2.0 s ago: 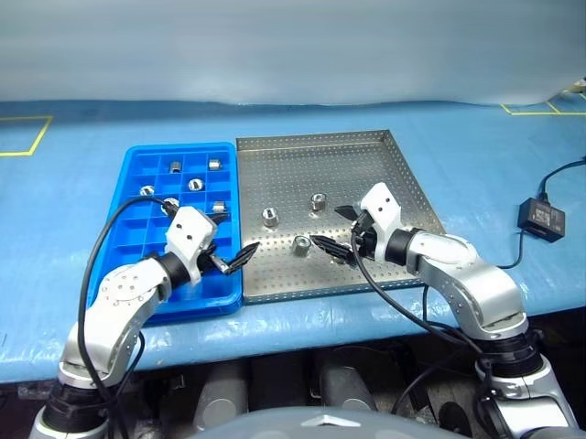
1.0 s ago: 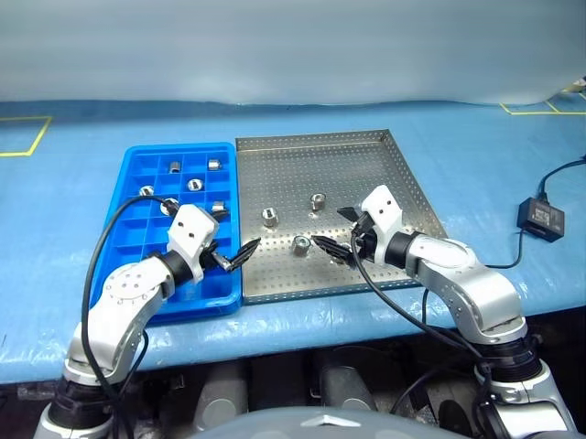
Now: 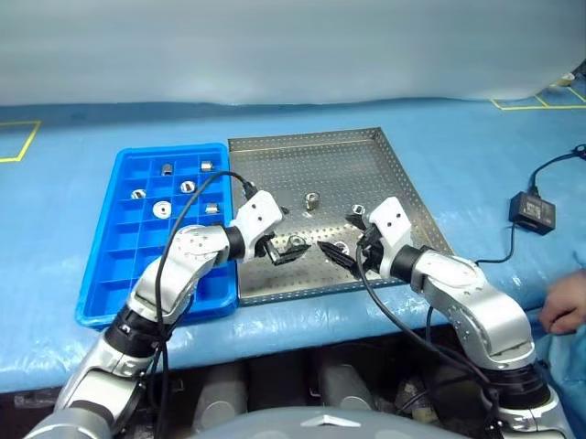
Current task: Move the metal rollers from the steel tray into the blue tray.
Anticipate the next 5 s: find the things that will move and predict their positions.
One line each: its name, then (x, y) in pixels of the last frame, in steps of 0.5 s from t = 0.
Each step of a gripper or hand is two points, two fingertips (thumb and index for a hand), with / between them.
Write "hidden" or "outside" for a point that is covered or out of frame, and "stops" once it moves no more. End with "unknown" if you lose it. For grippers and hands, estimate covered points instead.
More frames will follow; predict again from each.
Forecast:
metal roller: (296, 245) (289, 245) (283, 244) (238, 230) (186, 224) hidden hidden (119, 243) hidden hidden hidden
metal roller: hidden hidden (255, 218) (257, 218) (267, 217) (272, 217) (271, 217) (259, 218) hidden hidden hidden
metal roller: hidden hidden hidden hidden (391, 242) (397, 245) (396, 244) (384, 239) (380, 237) (379, 237) (385, 239)
left gripper: (288, 211)/(311, 245) (285, 224)/(305, 247) (282, 237)/(299, 250) (242, 223)/(258, 232) (182, 216)/(200, 219) (142, 211)/(173, 208) (155, 199)/(192, 197) (242, 208)/(263, 214) (254, 205)/(271, 213) (246, 193)/(260, 200) (219, 187)/(233, 191)
right gripper: (317, 241)/(345, 217) (315, 247)/(343, 222) (314, 252)/(342, 228) (293, 265)/(315, 233) (275, 272)/(294, 236) (274, 268)/(295, 234) (277, 262)/(299, 231) (283, 257)/(308, 228) (281, 256)/(305, 226) (274, 258)/(297, 227) (264, 260)/(286, 227)
human hand on the left: (553, 329)/(545, 329) outside outside outside (578, 390)/(583, 400) (577, 404)/(579, 423) (574, 388)/(578, 406) (563, 378)/(566, 391) (546, 378)/(558, 393) (541, 383)/(557, 400) (534, 384)/(544, 402)

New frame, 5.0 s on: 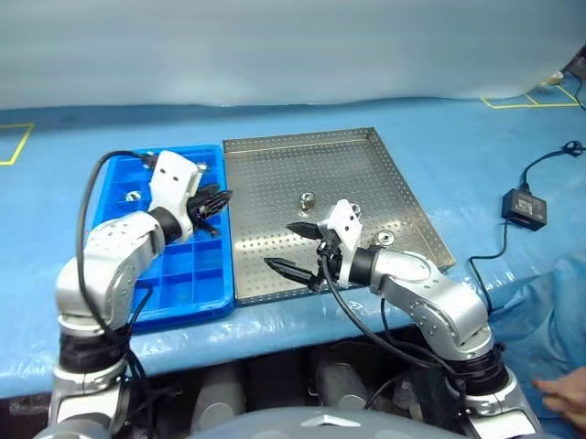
metal roller: hidden (152, 225) (153, 225) (145, 228) (129, 238) (114, 248) (102, 256) (101, 257) (100, 257) hidden hidden
metal roller: hidden hidden hidden (346, 256) (339, 255) (327, 251) (318, 248) (314, 241) (310, 235) (261, 229) (211, 234)
metal roller: (308, 200) (332, 204) (333, 204) (327, 203) (319, 202) hidden hidden hidden hidden (300, 200) (314, 201)
metal roller: (353, 212) (377, 221) (378, 221) (373, 219) hidden hidden (334, 208) (334, 208) (333, 208) (344, 211) (358, 214)
metal roller: (385, 239) (409, 251) (411, 252) (405, 248) (391, 242) (377, 237) (366, 232) hidden hidden hidden hidden
left gripper: (219, 187)/(233, 191) (130, 238)/(148, 241) (105, 262)/(141, 260) (211, 210)/(238, 222) (275, 196)/(295, 214) (293, 214)/(311, 233) (309, 229)/(323, 248) (308, 225)/(320, 240) (307, 222)/(318, 231) (253, 219)/(267, 226) (200, 229)/(217, 233)
right gripper: (264, 260)/(286, 227) (244, 271)/(262, 233) (247, 270)/(265, 234) (282, 258)/(306, 228) (305, 254)/(332, 228) (312, 259)/(341, 235) (316, 262)/(345, 239) (314, 262)/(343, 239) (311, 262)/(341, 240) (300, 262)/(326, 237) (286, 261)/(311, 233)
human hand on the left: (534, 384)/(544, 402) (535, 377)/(529, 382) (532, 382)/(526, 389) (533, 372)/(526, 372) (529, 355)/(517, 351) (514, 335)/(499, 331) (502, 319)/(484, 316) (501, 320)/(483, 316) (501, 321)/(482, 316) (524, 315)/(508, 312) (555, 310)/(544, 307)

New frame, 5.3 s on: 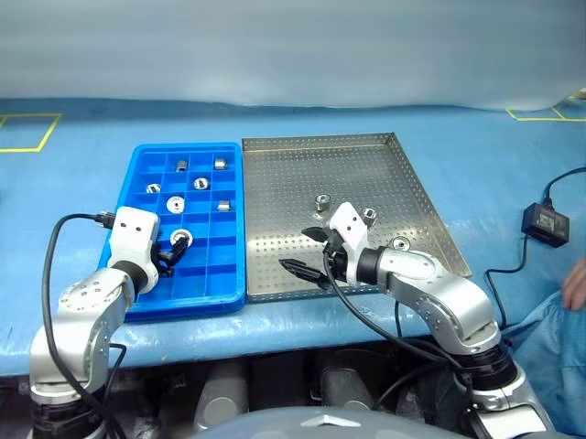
metal roller: (181, 238) (187, 252) (193, 257) (193, 256) hidden hidden hidden hidden hidden hidden hidden
metal roller: (322, 202) (320, 202) (319, 202) hidden (318, 201) (318, 201) (316, 201) (304, 207) (299, 211) stops
left gripper: (168, 234)/(188, 238) (158, 229)/(186, 233) (146, 226)/(177, 230) (186, 224)/(213, 234) (230, 228)/(254, 243) (234, 235)/(258, 248) (229, 239)/(253, 252) (215, 243)/(239, 255) stops
right gripper: (278, 261)/(301, 231) (281, 259)/(304, 231) (281, 257)/(304, 230) (276, 218)/(306, 199) (294, 195)/(337, 185) (304, 199)/(337, 193) (307, 196)/(331, 192) (297, 198)/(322, 192) (289, 197)/(316, 189) (285, 203)/(311, 194) (285, 210)/(308, 201)
human hand on the left: (573, 307)/(565, 305) outside outside outside outside outside outside outside outside (570, 265)/(559, 256) (509, 147)/(490, 148)

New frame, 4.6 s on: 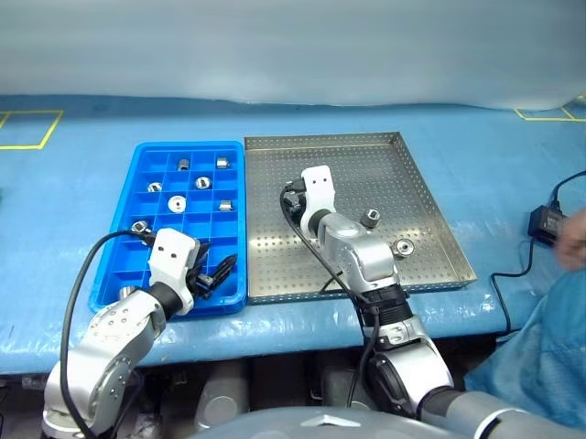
metal roller: (140, 227) (140, 227) (140, 227) (147, 222) (154, 219) (158, 217) (162, 215) (151, 221) (134, 230) (117, 239) (117, 239)
metal roller: (128, 294) (128, 294) (128, 294) hidden hidden hidden hidden hidden hidden (109, 309) (109, 309)
metal roller: hidden hidden hidden (205, 252) (211, 250) (214, 248) (217, 247) hidden hidden hidden hidden
metal roller: (296, 211) (296, 212) (297, 214) (247, 193) (231, 210) hidden hidden hidden hidden hidden hidden
metal roller: (370, 219) (370, 219) (370, 219) (378, 222) (385, 225) (390, 227) (394, 229) (386, 227) (372, 223) (359, 219) (356, 215)
metal roller: (403, 248) (403, 248) (403, 248) (410, 252) (417, 257) (421, 260) (425, 262) hidden hidden hidden hidden
left gripper: (211, 242)/(236, 255) (211, 242)/(236, 255) (211, 244)/(235, 256) (184, 258)/(213, 267) (171, 266)/(201, 271) (177, 260)/(207, 266) (183, 254)/(213, 262) (224, 238)/(252, 249) (263, 229)/(286, 245) (302, 220)/(320, 241) (303, 224)/(321, 245)
right gripper: (285, 207)/(309, 198) (285, 210)/(308, 202) (287, 217)/(306, 208) (232, 190)/(249, 183) (214, 212)/(233, 201) (197, 204)/(219, 186) (179, 197)/(205, 171) (228, 199)/(254, 176) (287, 209)/(316, 193) (346, 218)/(377, 209) (343, 215)/(367, 209)
human hand on the left: (570, 265)/(559, 256) (494, 117)/(473, 121) outside outside outside outside (575, 60)/(553, 53) (417, 187)/(394, 189) (297, 223)/(281, 227) (178, 258)/(168, 264) (176, 256)/(166, 264)

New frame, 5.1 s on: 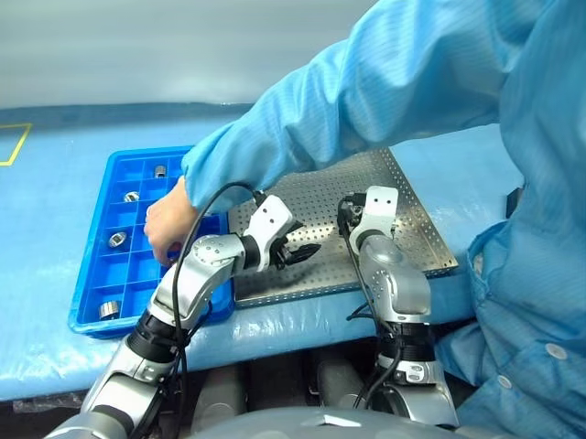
metal roller: (117, 239) (119, 238) (128, 233) (138, 227) (153, 219) (161, 215) (165, 214) (160, 217) (138, 228) (123, 236) (122, 236)
metal roller: (109, 309) (111, 308) hidden hidden hidden hidden hidden (145, 280) (126, 295) (114, 305) (113, 305)
metal roller: hidden hidden hidden hidden hidden (314, 237) (316, 238) hidden hidden (283, 235) (280, 236)
metal roller: (355, 214) (348, 211) (297, 214) (233, 217) (180, 232) (186, 243) (189, 244) hidden hidden (149, 265) (149, 266)
metal roller: hidden (385, 238) (392, 242) (401, 247) (413, 254) (420, 259) (424, 262) (420, 260) (400, 248) (387, 240) (386, 240)
left gripper: (303, 225)/(320, 246) (299, 230)/(318, 251) (258, 234)/(280, 250) (211, 241)/(239, 253) (181, 252)/(210, 262) (180, 257)/(209, 269) (194, 251)/(223, 264) (226, 239)/(251, 254) (259, 229)/(277, 247) (279, 226)/(292, 244) (276, 228)/(293, 240)
right gripper: (342, 215)/(365, 209) (338, 213)/(358, 206) (286, 218)/(305, 207) (222, 223)/(239, 208) (169, 241)/(186, 220) (176, 252)/(192, 233) (172, 233)/(192, 208) (188, 209)/(213, 178) (247, 224)/(276, 198) (287, 238)/(314, 215) (294, 256)/(317, 232)
human hand on the left: (176, 256)/(166, 264) (277, 209)/(264, 210) (385, 254)/(375, 252) (500, 286)/(492, 281) (577, 316)/(571, 308) (584, 323)/(580, 313) (584, 322)/(581, 313) outside outside (544, 280)/(535, 271) (542, 279)/(535, 270)

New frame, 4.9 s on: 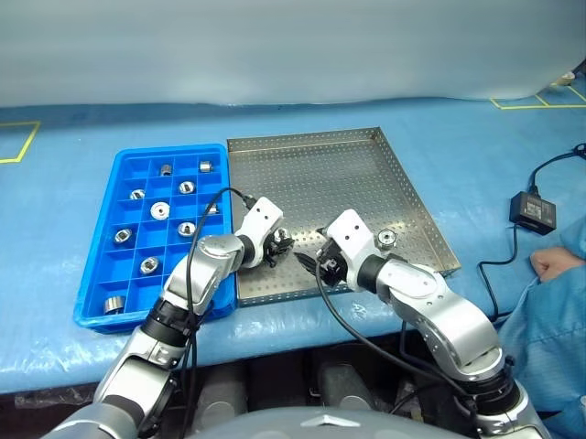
metal roller: (123, 236) (119, 237) (138, 226) (144, 223) (137, 227) (124, 235) (114, 240) (115, 240) (115, 240) (131, 231) (151, 220)
metal roller: (114, 305) (110, 307) hidden hidden (123, 296) (114, 303) (107, 310) (107, 311) (108, 310) hidden hidden
metal roller: (281, 237) (275, 230) (215, 251) hidden hidden hidden hidden hidden hidden (183, 292) (196, 284)
metal roller: (186, 229) (184, 230) (200, 224) (205, 222) (199, 224) (187, 229) (180, 232) (180, 232) (180, 231) (193, 227) (211, 220)
metal roller: (149, 265) (146, 267) hidden hidden (158, 260) (150, 265) (142, 271) (141, 271) (142, 271) hidden (177, 250)
metal roller: (386, 240) (385, 240) (400, 246) (405, 248) hidden (385, 238) (382, 237) (371, 238) (348, 240) (263, 222) (227, 238)
left gripper: (277, 230)/(294, 241) (271, 220)/(291, 233) (207, 243)/(231, 253) (186, 245)/(221, 255) (244, 236)/(280, 256) (296, 232)/(325, 262) (306, 232)/(333, 265) (295, 231)/(323, 261) (269, 227)/(299, 252) (196, 219)/(235, 230) (158, 230)/(201, 236)
right gripper: (294, 253)/(317, 230) (296, 264)/(316, 240) (281, 260)/(300, 235) (281, 255)/(301, 231) (319, 241)/(339, 219) (362, 236)/(390, 220) (371, 236)/(402, 226) (359, 237)/(383, 228) (335, 241)/(357, 230) (250, 225)/(269, 210) (210, 242)/(231, 225)
human hand on the left: (542, 279)/(535, 270) (541, 278)/(534, 269) (559, 297)/(553, 288) (566, 306)/(559, 296) outside outside outside outside outside outside outside

